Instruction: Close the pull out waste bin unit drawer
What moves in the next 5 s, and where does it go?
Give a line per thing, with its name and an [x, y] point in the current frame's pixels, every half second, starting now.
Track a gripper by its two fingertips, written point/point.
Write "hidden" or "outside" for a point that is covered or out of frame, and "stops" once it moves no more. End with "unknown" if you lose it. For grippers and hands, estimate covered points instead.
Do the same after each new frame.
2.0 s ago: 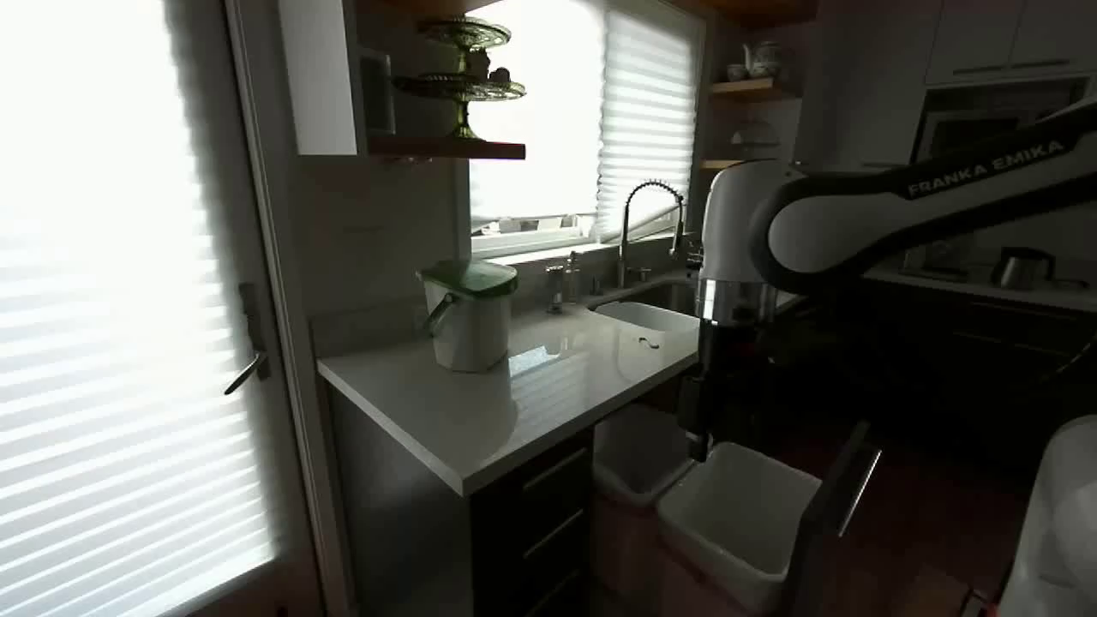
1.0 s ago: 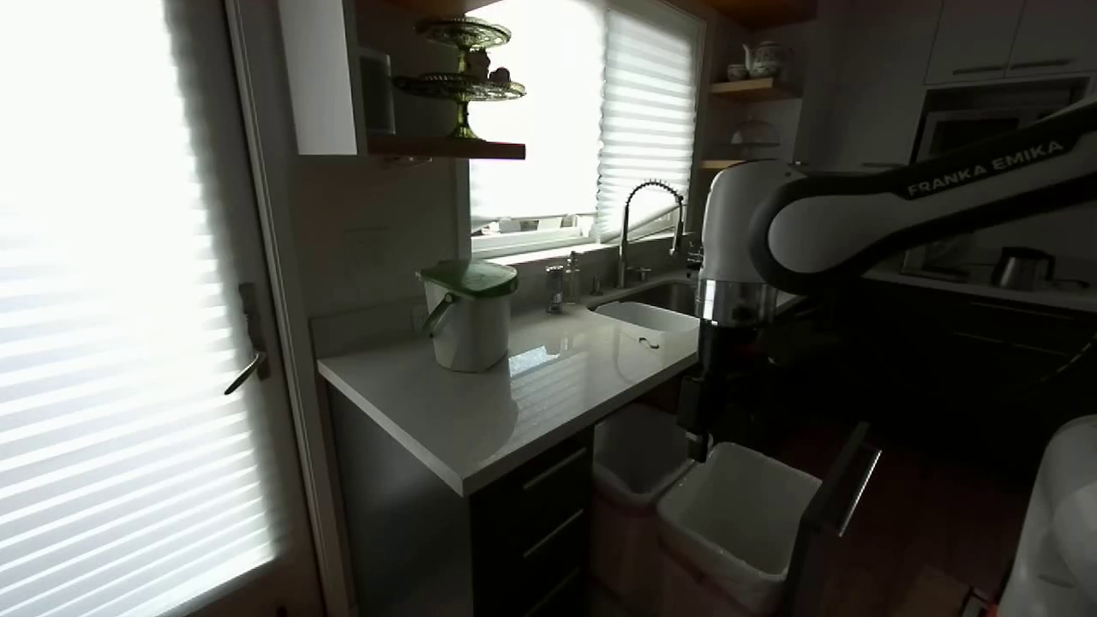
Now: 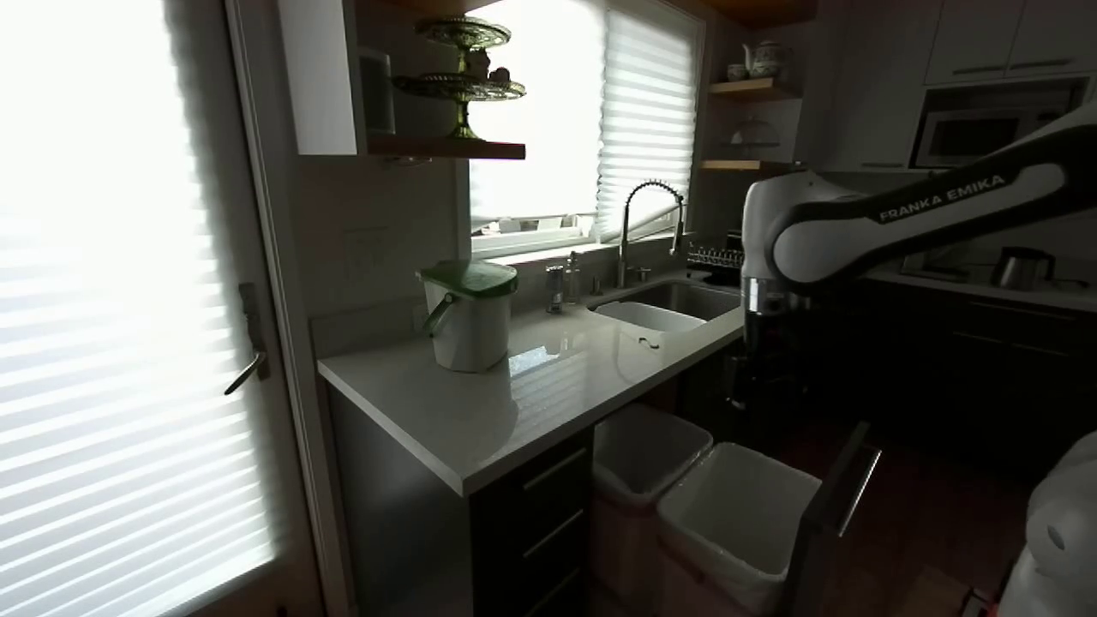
pull-out drawer with white waste bins: [730, 518] [730, 518] [730, 518] [730, 518] [730, 518] [730, 518] [730, 518] [730, 517] [727, 516] [712, 515] [697, 513]
gripper: [792, 408]/[746, 421] [856, 414]/[807, 430] [897, 402]/[860, 429] [896, 403]/[861, 430] [901, 417]/[879, 447] [904, 455]/[900, 468] [880, 478]/[880, 478] [859, 488]/[859, 489] [845, 487]/[845, 487] [817, 474]/[817, 474] [785, 459]/[785, 459]

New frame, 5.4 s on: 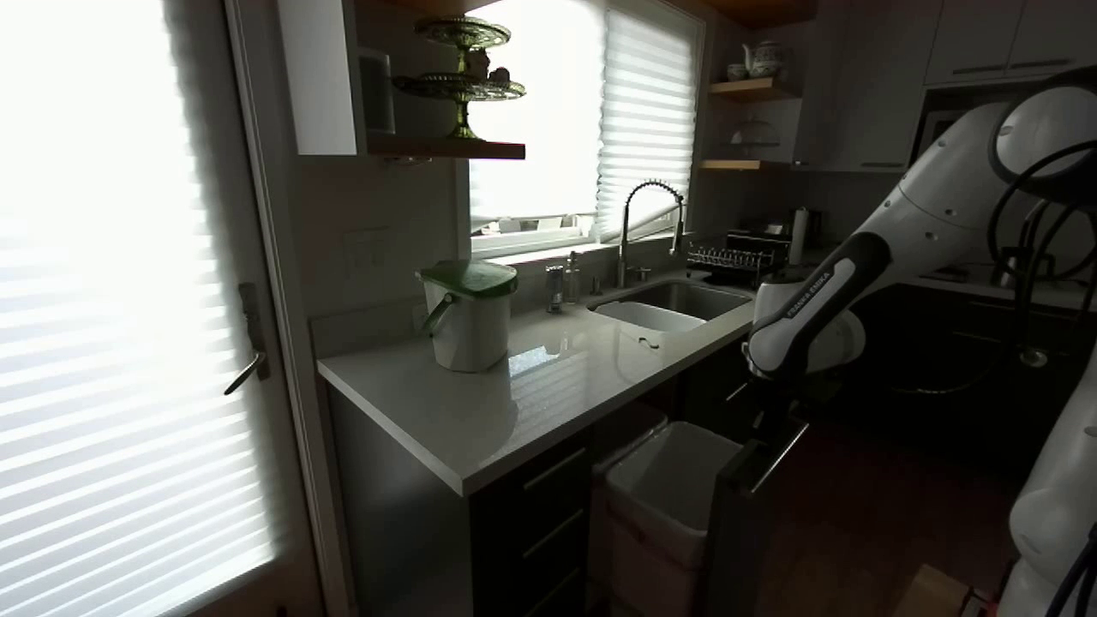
pull-out drawer with white waste bins: [686, 512] [682, 511] [679, 509] [669, 504] [660, 499] [652, 492] [646, 487] stops
gripper: [766, 453]/[766, 453] [764, 453]/[764, 454] [758, 451]/[758, 451] [729, 441]/[729, 441] [692, 425]/[692, 426] [665, 419]/[665, 419] [650, 409]/[649, 409] [645, 408]/[645, 408] [641, 407]/[641, 407] [643, 404]/[643, 404] [678, 411]/[677, 412]

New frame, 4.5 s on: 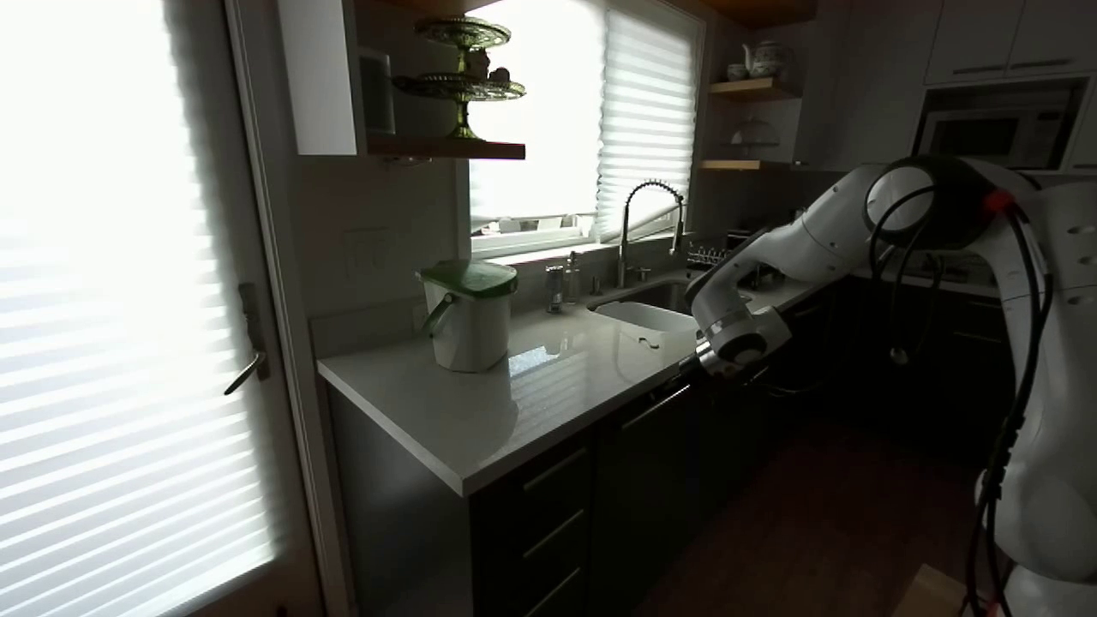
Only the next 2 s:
gripper: [644, 404]/[644, 404] [680, 412]/[679, 413] [729, 424]/[720, 431] [765, 385]/[747, 395] [796, 359]/[774, 364]

